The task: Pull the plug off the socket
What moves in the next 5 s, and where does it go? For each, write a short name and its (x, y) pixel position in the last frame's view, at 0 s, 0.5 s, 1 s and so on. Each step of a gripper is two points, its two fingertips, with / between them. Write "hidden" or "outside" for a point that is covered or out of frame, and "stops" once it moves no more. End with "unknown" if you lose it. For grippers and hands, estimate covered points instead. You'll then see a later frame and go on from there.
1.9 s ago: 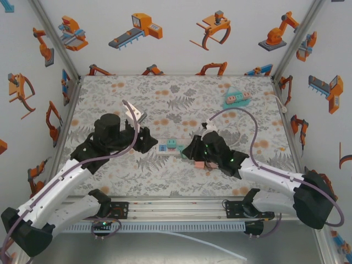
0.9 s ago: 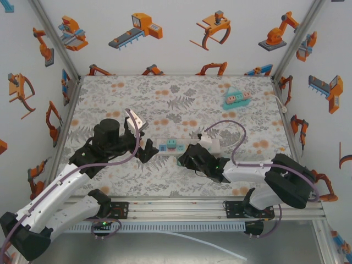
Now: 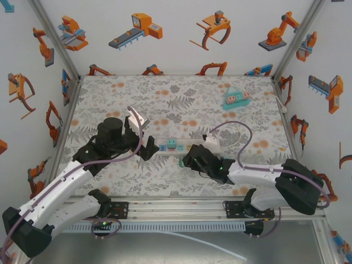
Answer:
teal plug: (172, 144) (172, 144) (172, 144) (172, 144) (172, 144) (172, 144) (172, 144) (172, 144) (171, 139) (170, 134) (172, 139)
robot's left gripper: (146, 126)/(160, 141) (137, 125)/(155, 132) (131, 128)/(149, 127) (140, 133)/(154, 128) (148, 136)/(158, 132) (153, 141)/(161, 139) (155, 140)/(162, 139) (156, 140)/(163, 139) (155, 140)/(163, 139) (150, 139)/(158, 139) (144, 127)/(154, 133)
robot's right gripper: (187, 151)/(194, 154) (194, 143)/(204, 143) (184, 138)/(191, 125) (167, 140)/(168, 127) (166, 146)/(166, 137) (165, 145)/(166, 139) (166, 145)/(166, 139) (166, 145)/(166, 139) (163, 137)/(163, 131) (165, 131)/(167, 125) (170, 128)/(175, 127)

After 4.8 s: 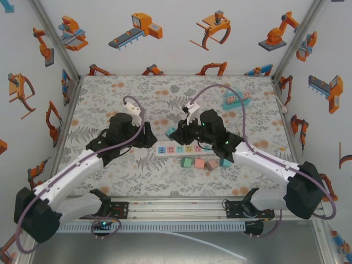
teal plug: (172, 133) (173, 148) (172, 158) (172, 160) (173, 161) stops
teal triangular socket: (236, 100) (236, 100) (236, 100) (236, 100) (236, 100) (236, 100) (236, 100) (236, 100) (228, 106) (215, 117) (202, 129)
dusty pink plug: (246, 95) (246, 95) (246, 95) (246, 95) (246, 95) (246, 95) hidden (246, 95) (239, 103) (225, 115) (212, 127)
teal plug: (239, 97) (239, 97) (239, 97) (239, 97) (239, 97) (239, 97) hidden (239, 97) (230, 105) (217, 117) (203, 129)
dusty pink plug: (230, 100) (230, 100) (230, 100) (230, 100) (230, 100) (230, 100) (230, 100) (230, 100) (222, 107) (208, 118) (194, 130)
robot's left gripper: (147, 129)/(156, 130) (144, 138)/(151, 153) (146, 145)/(150, 167) (146, 145)/(151, 168) (147, 146)/(151, 168) (149, 145)/(153, 168) (152, 140)/(158, 161) (154, 133)/(163, 151) (158, 129)/(168, 146) (157, 126)/(168, 143) (150, 114)/(168, 116)
robot's right gripper: (170, 127)/(174, 124) (173, 140)/(178, 140) (173, 149)/(178, 150) (172, 151)/(178, 153) (173, 152)/(180, 155) (178, 150)/(186, 152) (218, 103)/(230, 108) (253, 79)/(263, 88) (246, 87)/(253, 94) (229, 104)/(235, 111) (217, 119)/(222, 128)

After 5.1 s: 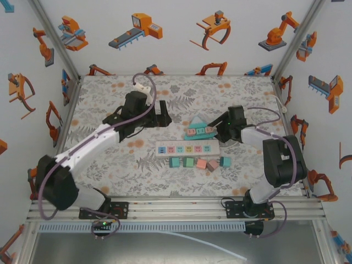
teal triangular socket: (200, 131) (191, 131) (183, 131) stops
dusty pink plug: (210, 130) (201, 131) (192, 133) (191, 132) stops
teal plug: (200, 131) (192, 132) (183, 133) stops
dusty pink plug: (191, 133) (182, 132) (174, 132) stops
robot's left gripper: (152, 111)/(170, 111) (169, 100)/(181, 99) (169, 105)/(180, 109) (170, 106)/(179, 109) (178, 116)/(186, 118) (177, 117)/(184, 119) (178, 117)/(185, 120) (179, 117)/(186, 120) (179, 116)/(187, 120) stops
robot's right gripper: (216, 121)/(221, 130) (203, 122)/(209, 129) (186, 114)/(193, 119) (196, 96)/(205, 98) (195, 127)/(198, 115) (186, 134)/(187, 125) (185, 134)/(185, 128) stops

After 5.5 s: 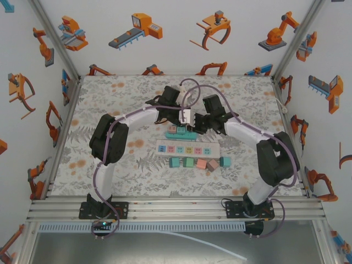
dusty pink plug: (191, 129) (193, 130) (197, 130) (198, 145) (199, 161) (199, 177) hidden hidden hidden hidden (201, 172)
robot's left gripper: (182, 114)/(189, 118) (182, 113)/(189, 117) (171, 111)/(181, 114) (164, 110)/(173, 121) (170, 137)/(170, 160) (171, 138)/(171, 160) (172, 140)/(172, 161) (173, 140)/(173, 162) (174, 140)/(174, 162) (173, 142)/(173, 163) (165, 141)/(167, 164)
robot's right gripper: (183, 129)/(184, 123) (184, 130)/(185, 124) (194, 125)/(197, 121) (198, 143)/(203, 143) (192, 172)/(197, 170) (190, 176)/(196, 173) (191, 171)/(199, 166) (195, 171)/(202, 168) (194, 170)/(200, 166) (190, 168)/(197, 163) (192, 167)/(196, 163)

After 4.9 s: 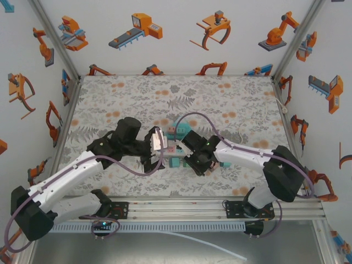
robot's left gripper: (168, 142)/(169, 164) (154, 137)/(161, 160) (152, 138)/(160, 160) (152, 131)/(163, 149) (154, 101)/(170, 103) (161, 107)/(175, 107) (163, 110)/(176, 109) (169, 117)/(181, 117) (173, 120)/(181, 120) stops
robot's right gripper: (191, 167)/(195, 163) (194, 170)/(196, 165) (191, 179)/(193, 170) (189, 164)/(195, 152) (188, 134)/(196, 123) (176, 137)/(179, 125) (173, 132)/(174, 126) stops

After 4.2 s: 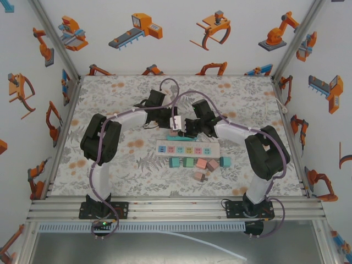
teal plug: (182, 132) (182, 132) (183, 132) (183, 130) (184, 124) (192, 131) (191, 153) (187, 177) stops
robot's left gripper: (174, 121)/(181, 121) (174, 121)/(181, 121) (174, 121)/(181, 121) (174, 121)/(182, 121) (174, 120)/(181, 121) (166, 111)/(175, 112) (160, 104)/(170, 113) (159, 129)/(164, 151) (162, 131)/(166, 152) (163, 130)/(166, 151) (165, 124)/(170, 146)
robot's right gripper: (175, 134)/(175, 128) (175, 134)/(175, 128) (175, 133)/(176, 127) (176, 133)/(176, 127) (175, 123)/(176, 117) (186, 122)/(189, 117) (183, 159)/(186, 155) (177, 171)/(181, 166) (177, 170)/(182, 164) (178, 167)/(183, 161) (193, 129)/(203, 127)

